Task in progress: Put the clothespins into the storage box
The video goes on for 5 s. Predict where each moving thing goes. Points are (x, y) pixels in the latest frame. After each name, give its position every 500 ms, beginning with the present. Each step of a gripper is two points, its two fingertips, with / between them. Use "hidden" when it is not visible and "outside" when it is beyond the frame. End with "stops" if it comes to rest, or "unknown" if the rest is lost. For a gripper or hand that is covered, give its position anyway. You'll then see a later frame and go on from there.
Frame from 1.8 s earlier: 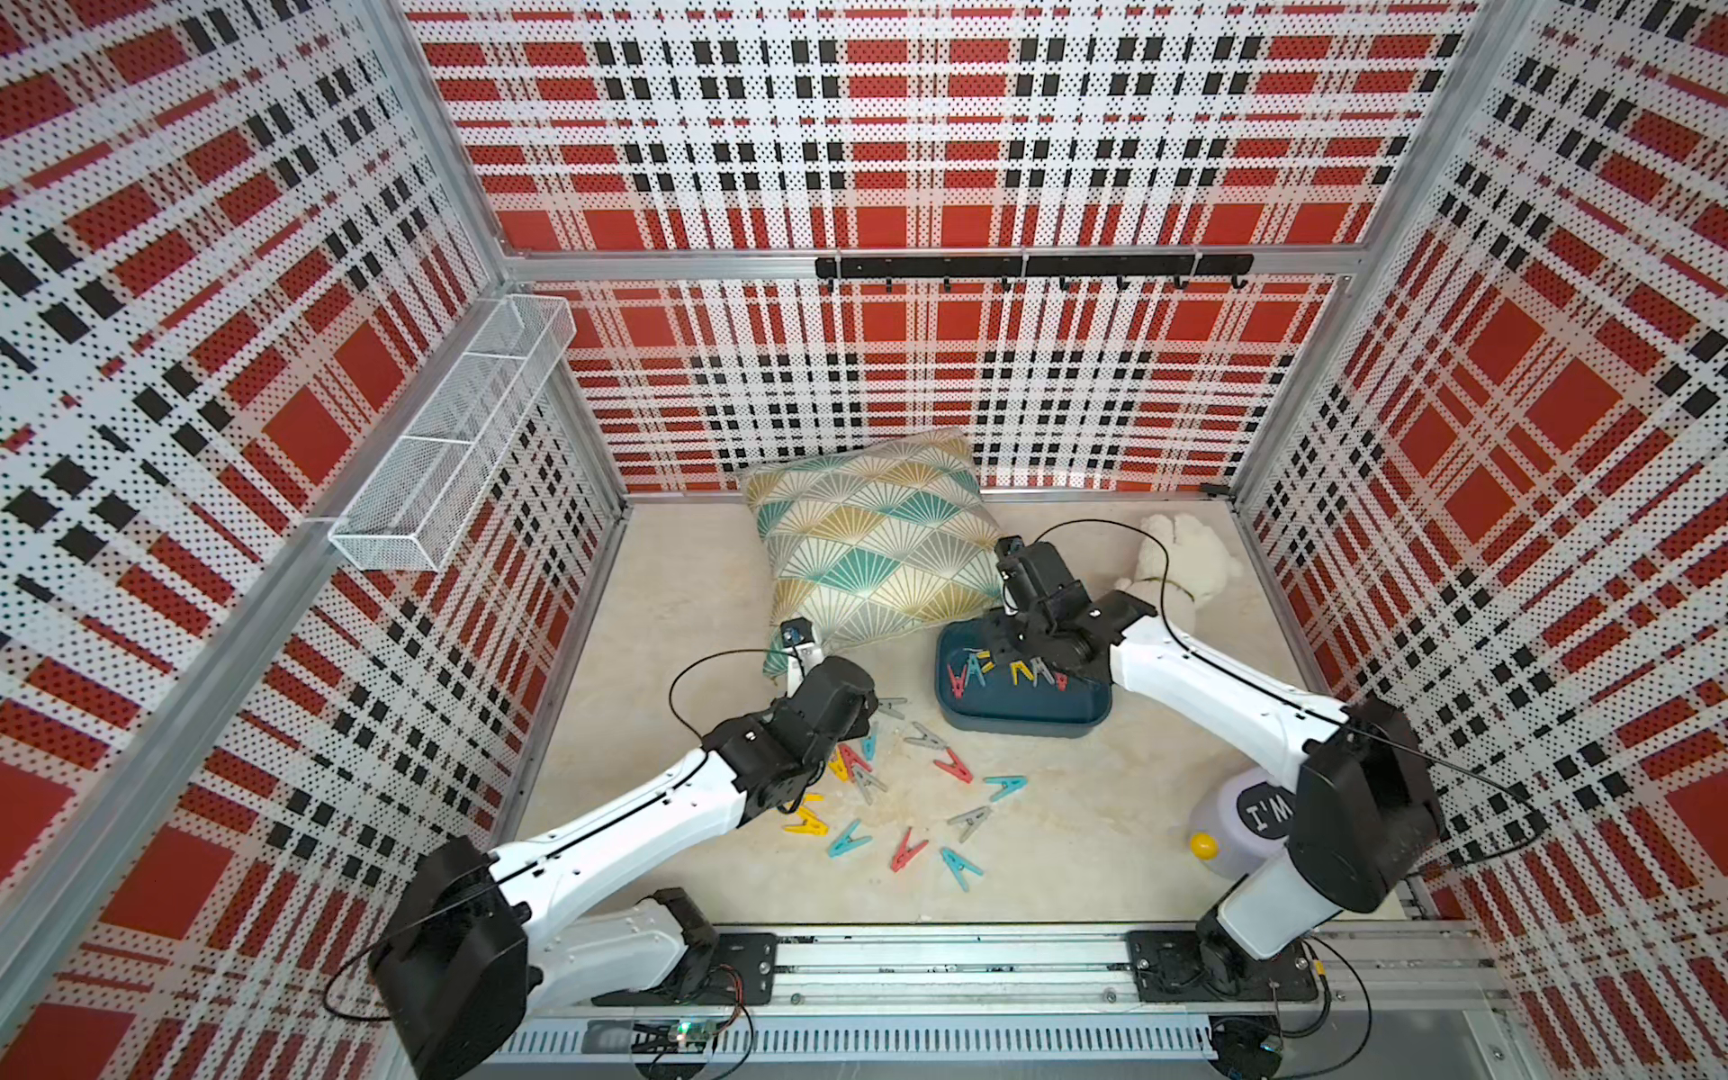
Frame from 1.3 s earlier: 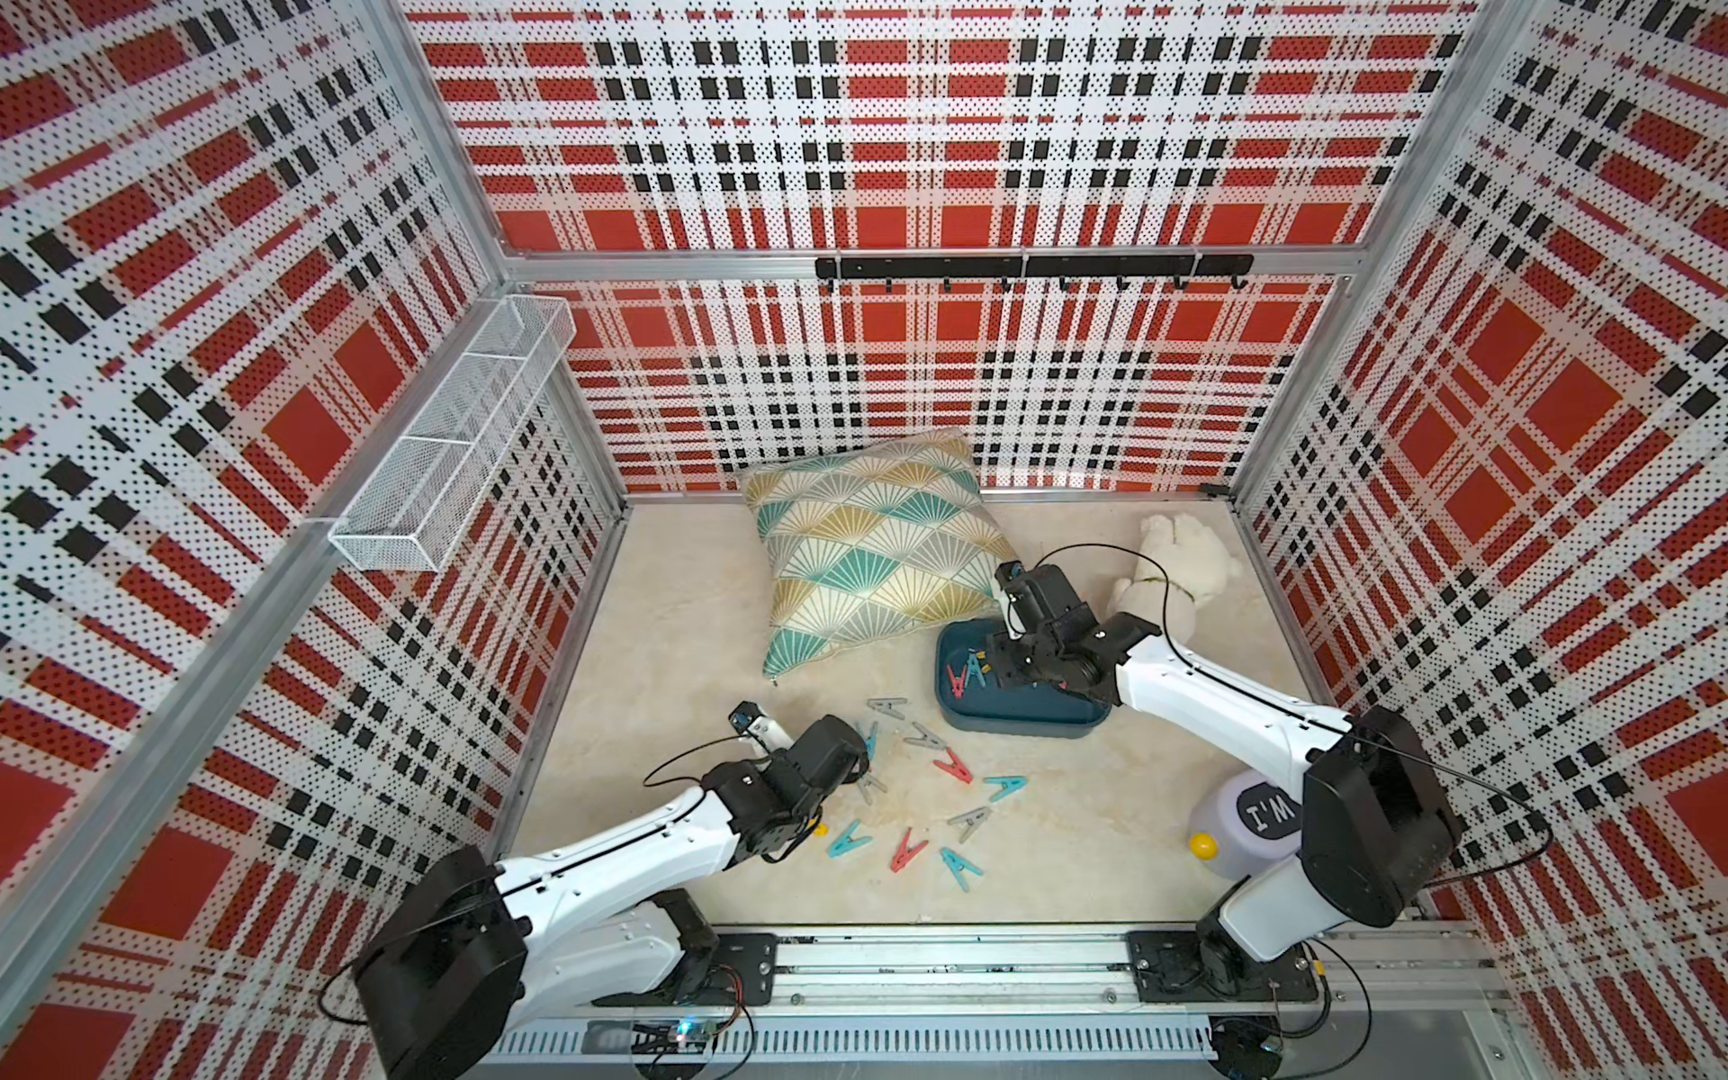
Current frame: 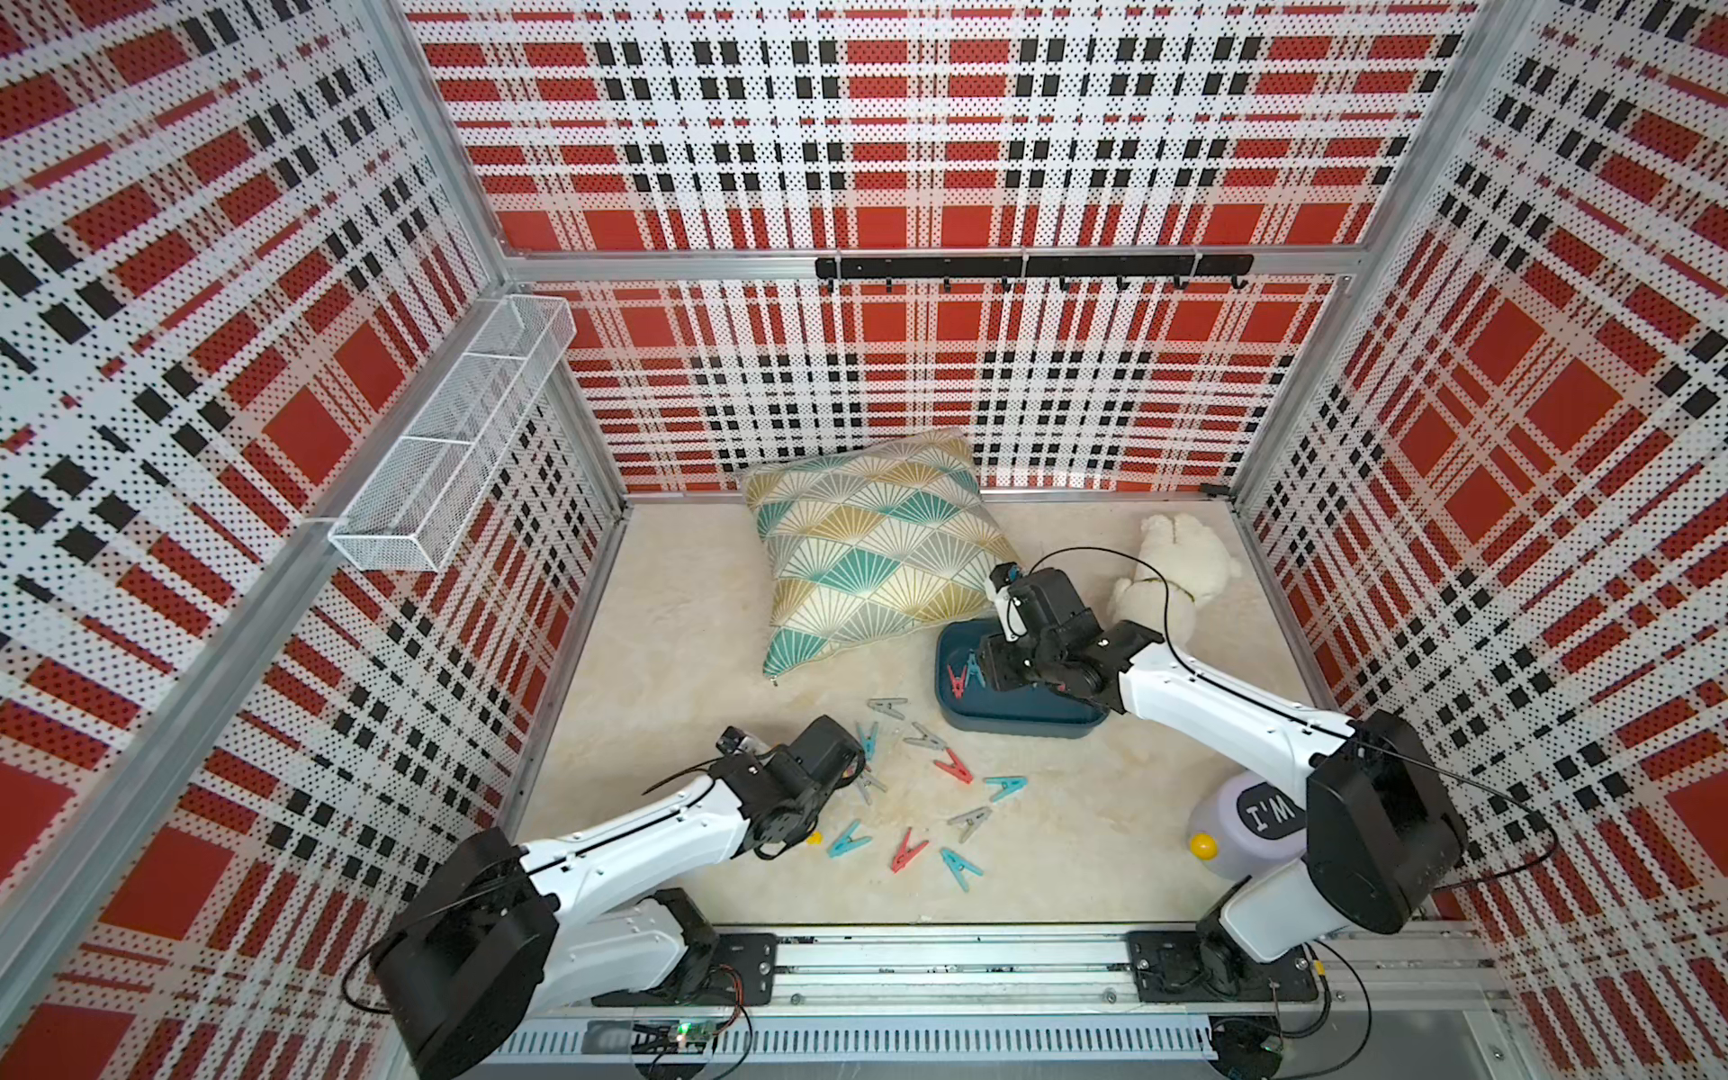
robot's left gripper: (800, 798)/(820, 770) (791, 767)/(808, 748) (785, 773)/(799, 759) (789, 776)/(803, 765) (787, 780)/(800, 769) (795, 769)/(798, 767) (796, 747)/(799, 744) (931, 656)/(934, 656) (984, 665)/(987, 665) (969, 661)/(977, 663) (969, 647)/(984, 650)
robot's right gripper: (978, 657)/(1001, 652) (978, 656)/(999, 651) (977, 655)/(998, 650) (976, 654)/(997, 649) (976, 654)/(997, 649) (979, 659)/(1000, 654) (1001, 644)/(1026, 640) (1059, 642)/(1085, 643) (1066, 645)/(1093, 646) (1080, 628)/(1107, 630) (1083, 624)/(1110, 627)

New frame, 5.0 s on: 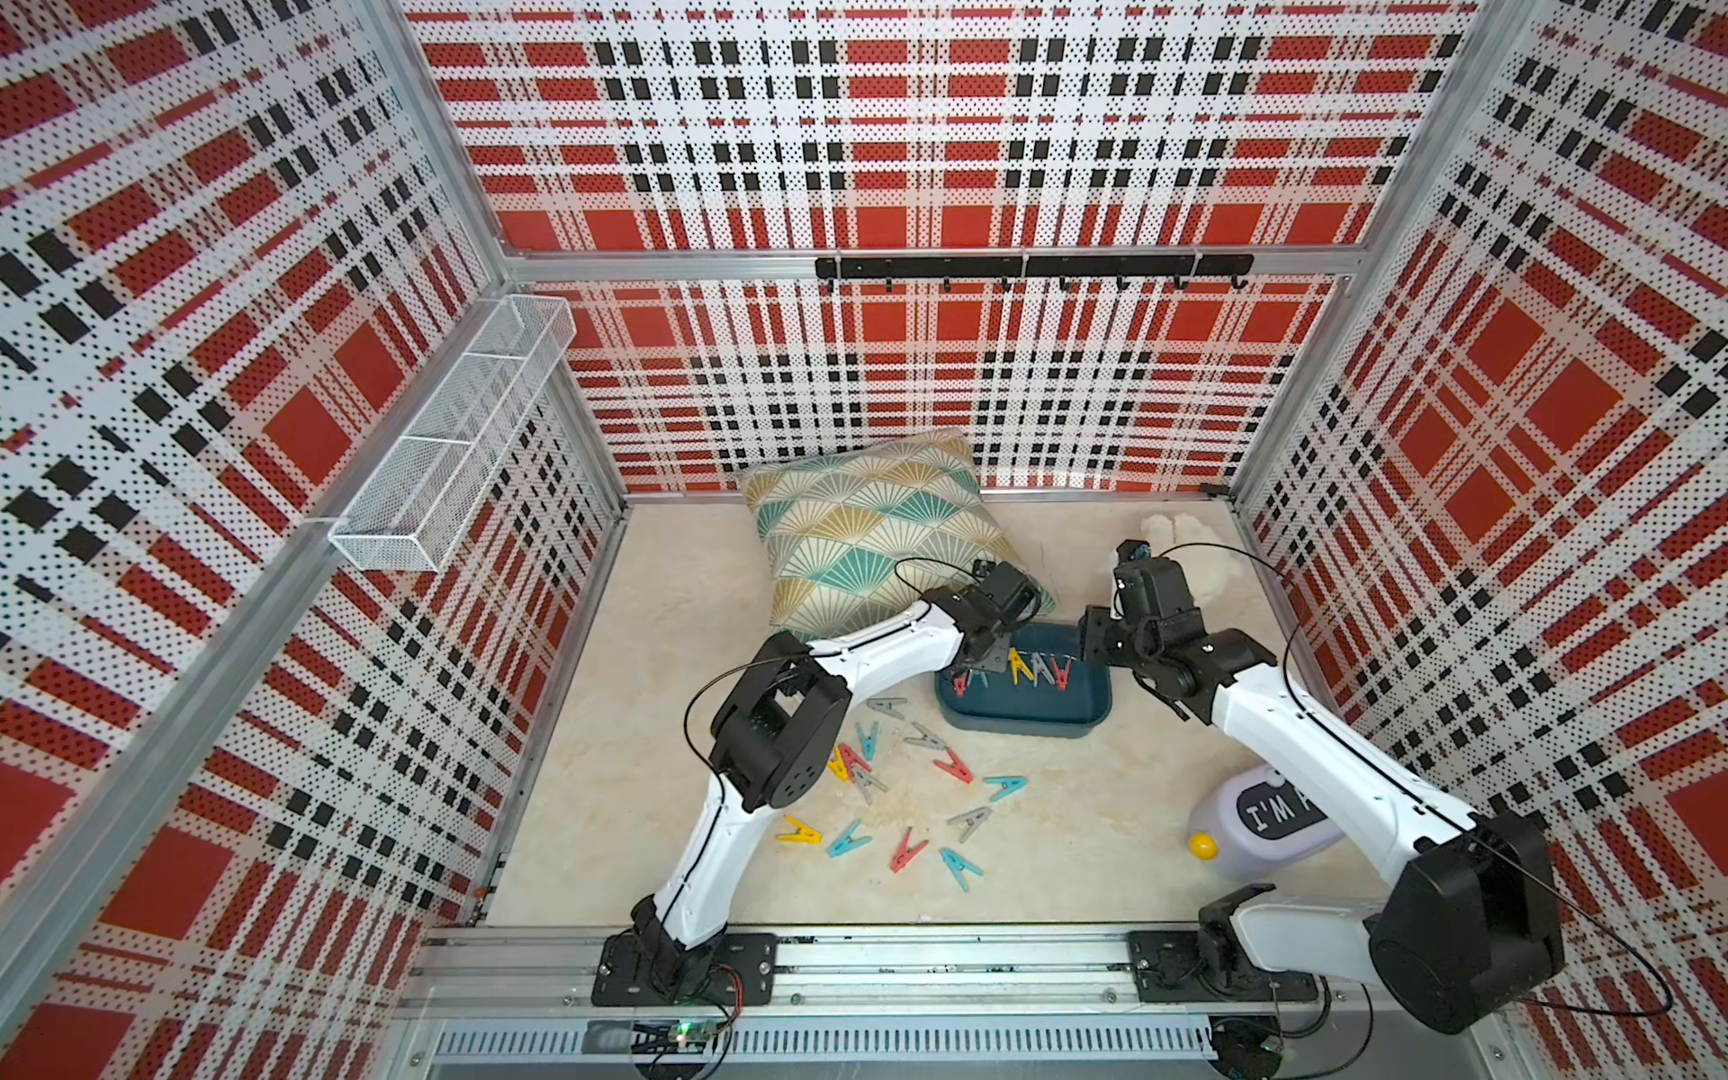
robot's left gripper: (969, 647)/(984, 650) (918, 661)/(939, 664) (833, 750)/(854, 748) (790, 811)/(810, 799) (775, 821)/(796, 806) (778, 829)/(798, 815) (790, 824)/(805, 815) (802, 800)/(806, 798) (923, 649)/(927, 648) (997, 658)/(1000, 658) (1002, 684)/(1006, 686)
robot's right gripper: (1083, 624)/(1110, 627) (1075, 628)/(1103, 630) (1063, 632)/(1090, 634) (1034, 640)/(1060, 639) (1026, 636)/(1052, 635) (1026, 636)/(1052, 635) (1025, 635)/(1051, 634) (1025, 635)/(1052, 634) (1043, 635)/(1071, 636) (1094, 629)/(1124, 633) (1094, 623)/(1124, 627)

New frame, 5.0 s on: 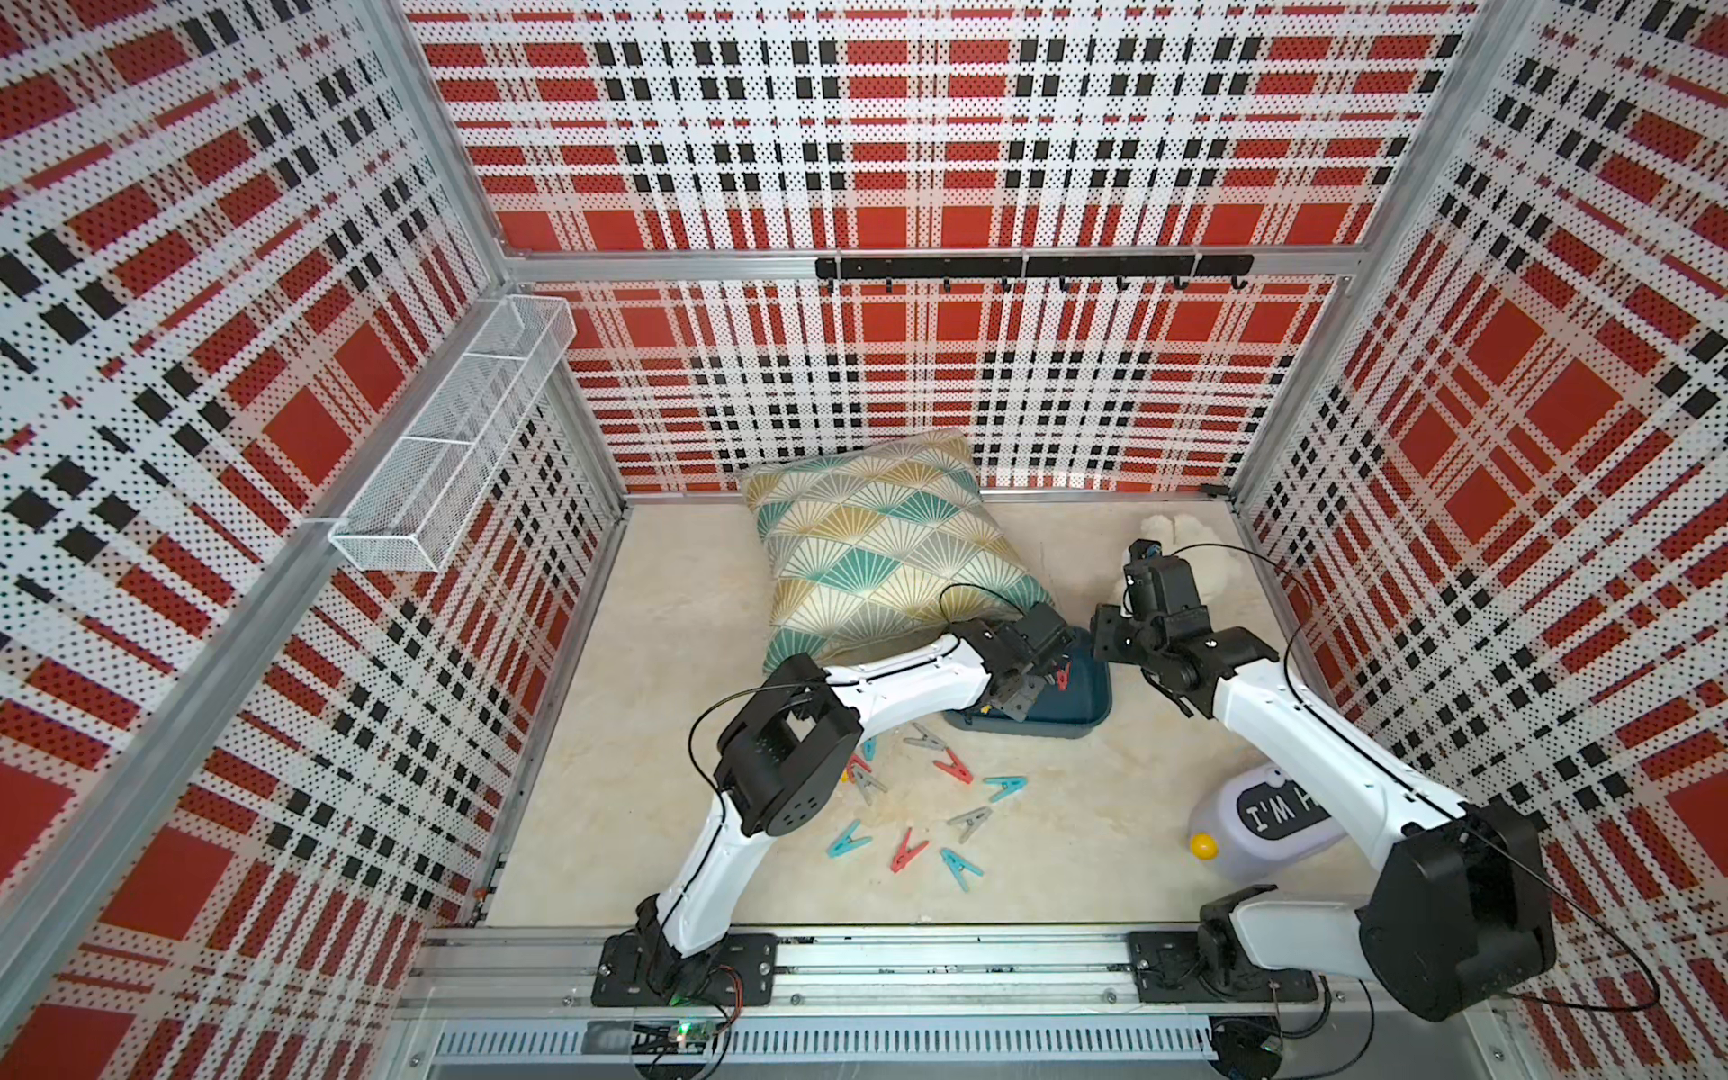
robot's left gripper: (1002, 684)/(1006, 686) (988, 702)/(992, 707) (988, 637)/(1001, 650) (856, 686)/(876, 686) (876, 713)/(897, 714) (870, 724)/(890, 726) (871, 733)/(883, 733) (878, 724)/(882, 724) (940, 642)/(944, 642) (1004, 647)/(1008, 648) (1040, 662)/(1044, 662)

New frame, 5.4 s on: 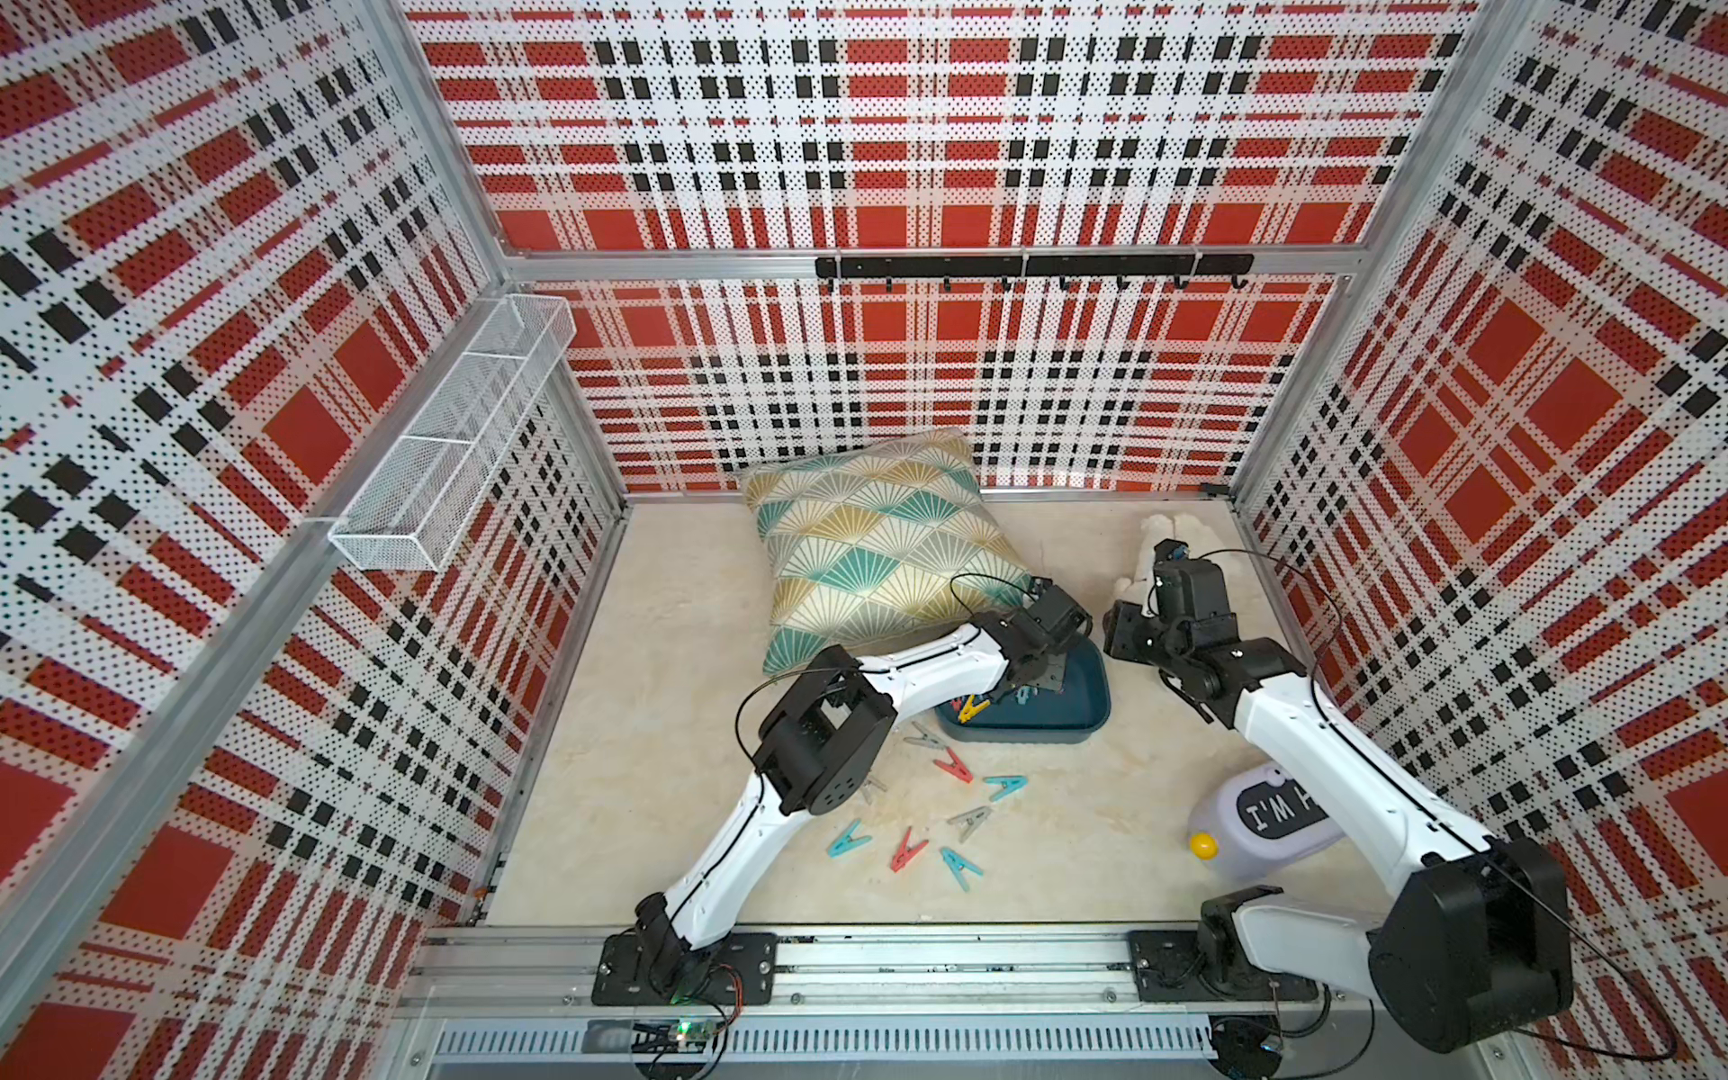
robot's left gripper: (1032, 662)/(1046, 665) (978, 642)/(995, 645) (897, 736)/(915, 737) (886, 710)/(903, 703) (900, 716)/(916, 705) (889, 719)/(904, 708) (880, 718)/(895, 708) (894, 718)/(900, 715) (866, 710)/(870, 709) (984, 628)/(988, 628) (1006, 667)/(1010, 667)
robot's right gripper: (1107, 619)/(1138, 626) (1093, 625)/(1124, 630) (1066, 630)/(1096, 631) (1057, 632)/(1087, 633) (1051, 637)/(1080, 638) (1049, 633)/(1078, 634) (1048, 632)/(1077, 633) (1048, 632)/(1077, 633) (1049, 632)/(1078, 633) (1077, 627)/(1108, 631) (1101, 632)/(1133, 639)

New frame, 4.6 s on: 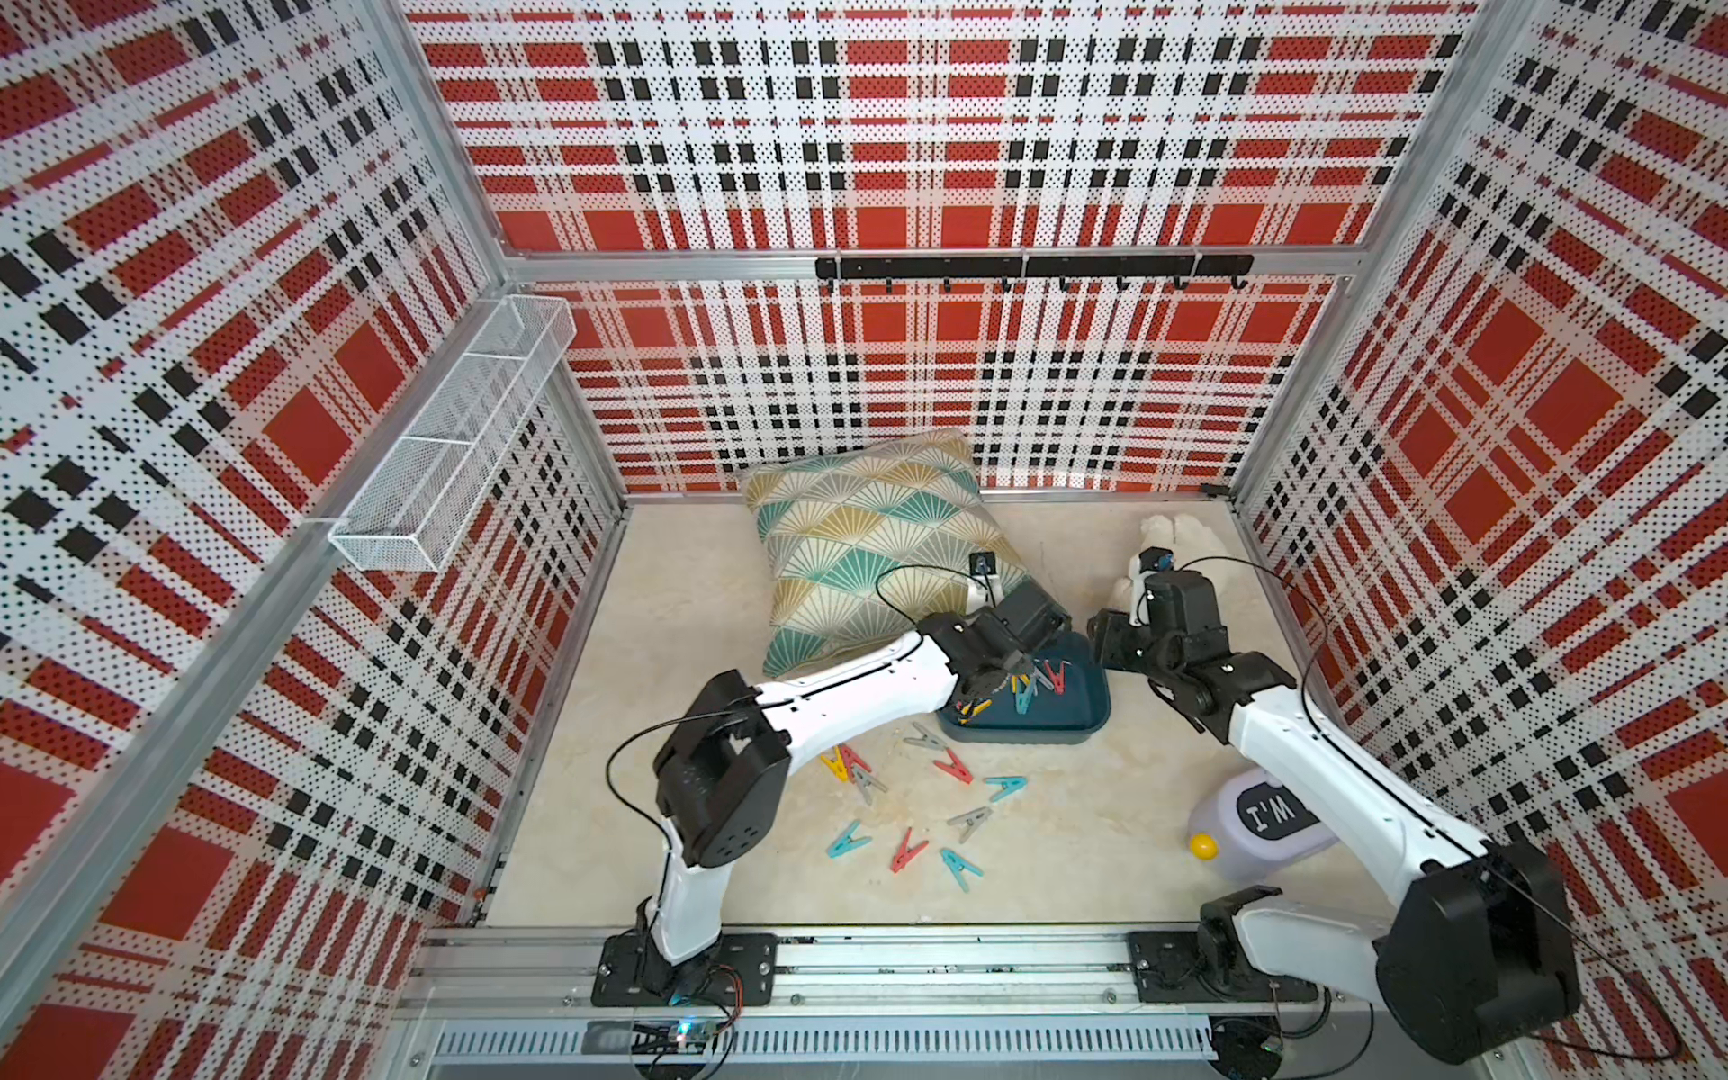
robot's left gripper: (991, 635)/(995, 635) (1005, 669)/(1009, 670) (997, 660)/(1012, 661) (936, 670)/(954, 671) (835, 810)/(855, 811) (820, 816)/(843, 818) (827, 817)/(849, 821) (841, 820)/(862, 824) (846, 824)/(863, 828) (852, 825)/(856, 826) (971, 681)/(975, 682)

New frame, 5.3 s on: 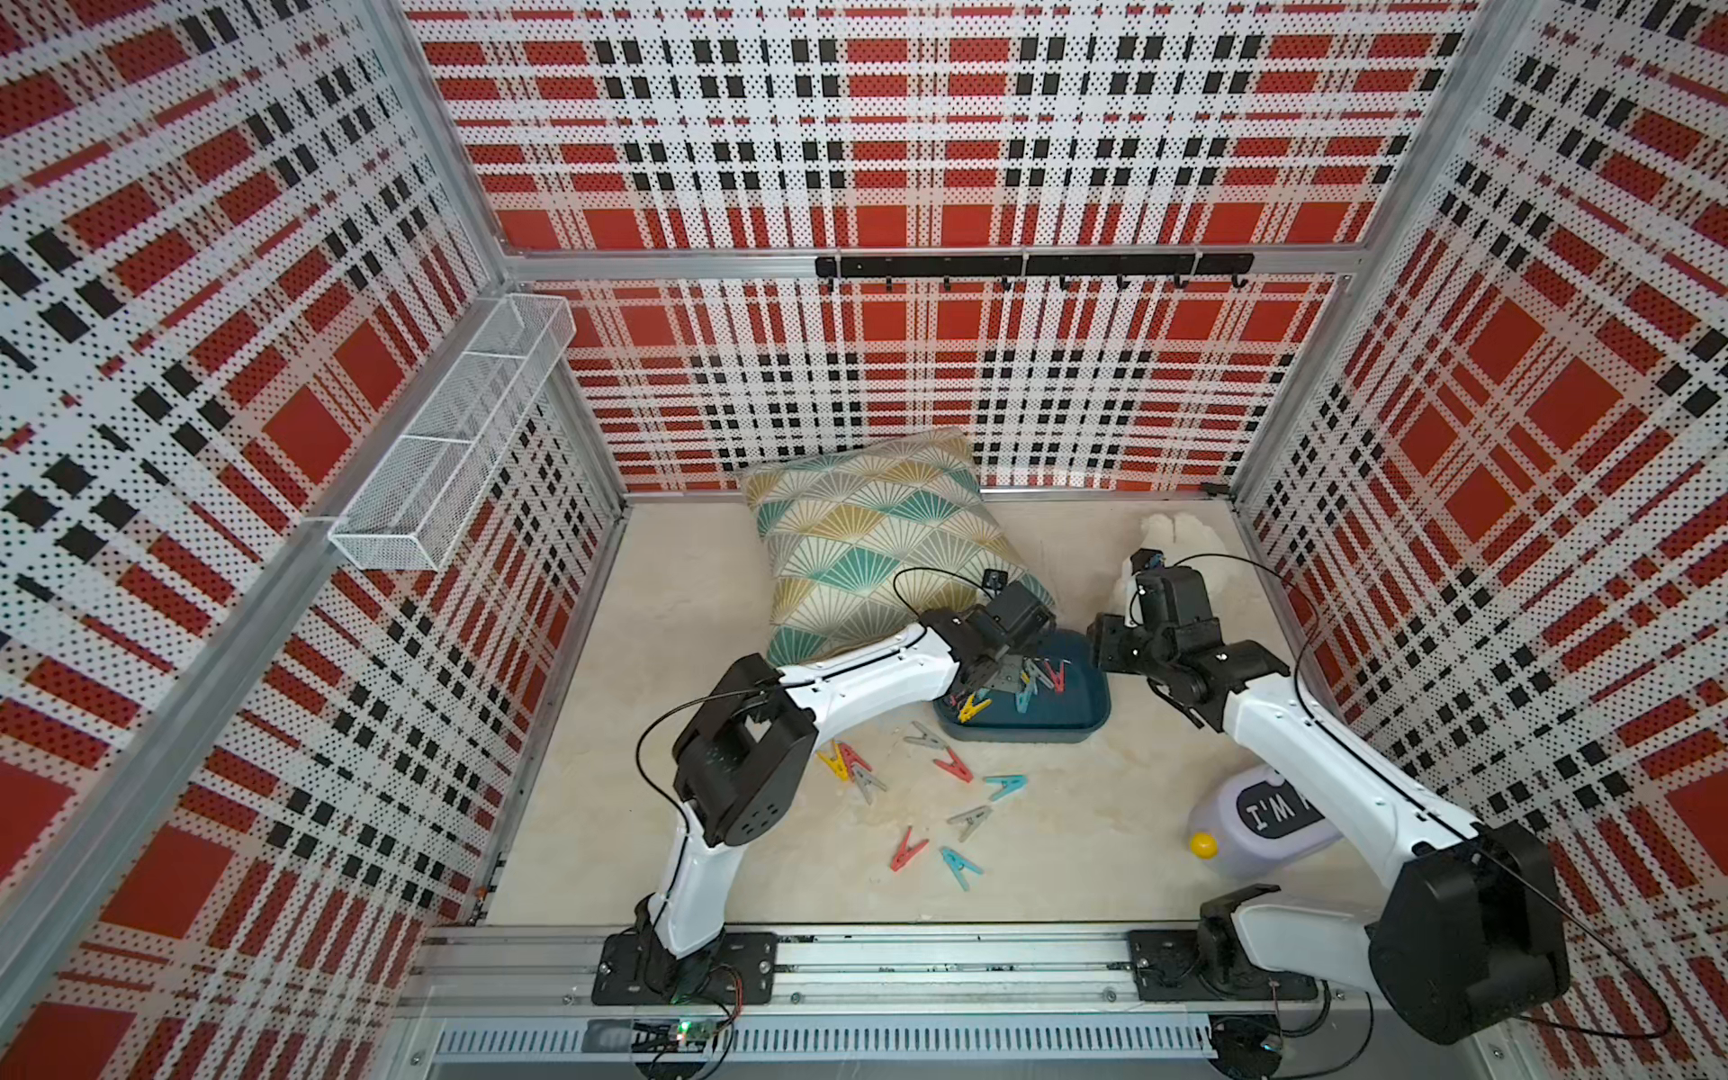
robot's left gripper: (986, 659)/(990, 660) (969, 641)/(973, 642) (1020, 640)/(1024, 641) (1035, 661)/(1040, 662) (1020, 640)/(1038, 643) (875, 720)/(894, 721) (792, 751)/(812, 743) (805, 755)/(824, 747) (818, 759)/(831, 755) (824, 756)/(827, 755) (907, 657)/(910, 656)
robot's right gripper: (1088, 633)/(1121, 637) (1086, 635)/(1118, 638) (1087, 635)/(1120, 639) (1107, 620)/(1142, 626) (1104, 624)/(1138, 629) (1080, 636)/(1113, 639) (1055, 641)/(1087, 642) stops

